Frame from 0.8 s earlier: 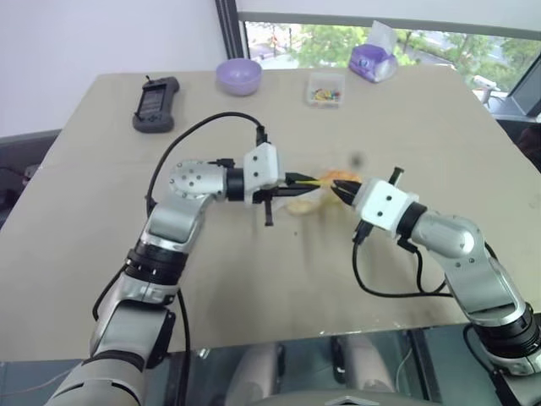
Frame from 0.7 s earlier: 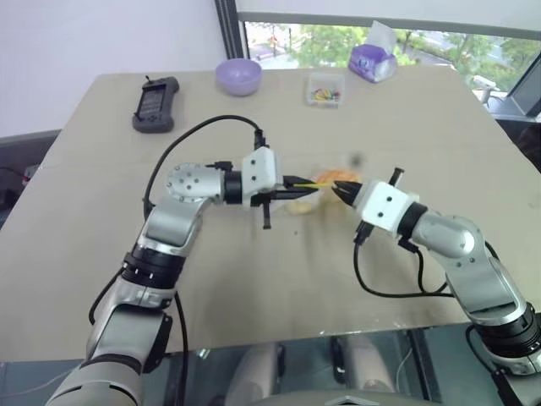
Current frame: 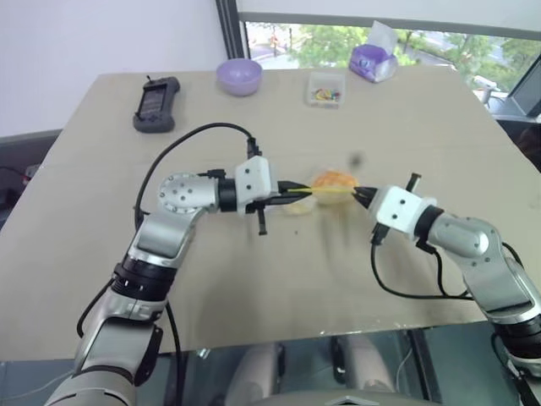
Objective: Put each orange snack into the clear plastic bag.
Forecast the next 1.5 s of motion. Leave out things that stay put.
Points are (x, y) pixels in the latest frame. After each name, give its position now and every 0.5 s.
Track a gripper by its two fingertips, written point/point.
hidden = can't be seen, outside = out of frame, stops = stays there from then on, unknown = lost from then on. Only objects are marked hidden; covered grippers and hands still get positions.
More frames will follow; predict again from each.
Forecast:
clear plastic bag with yellow zip: (319, 194) (323, 183) (327, 169) (336, 138)
large orange waffle snack: (335, 187) (339, 183) (346, 176) (355, 141)
small round pale orange snack: (298, 206) (301, 196) (306, 183) (316, 140)
left gripper: (310, 188)/(313, 193) (303, 170)/(306, 175) (296, 144)/(299, 149) (295, 114)/(298, 118)
right gripper: (354, 188)/(352, 194) (371, 171)/(369, 177) (384, 148)/(382, 154) (399, 124)/(396, 129)

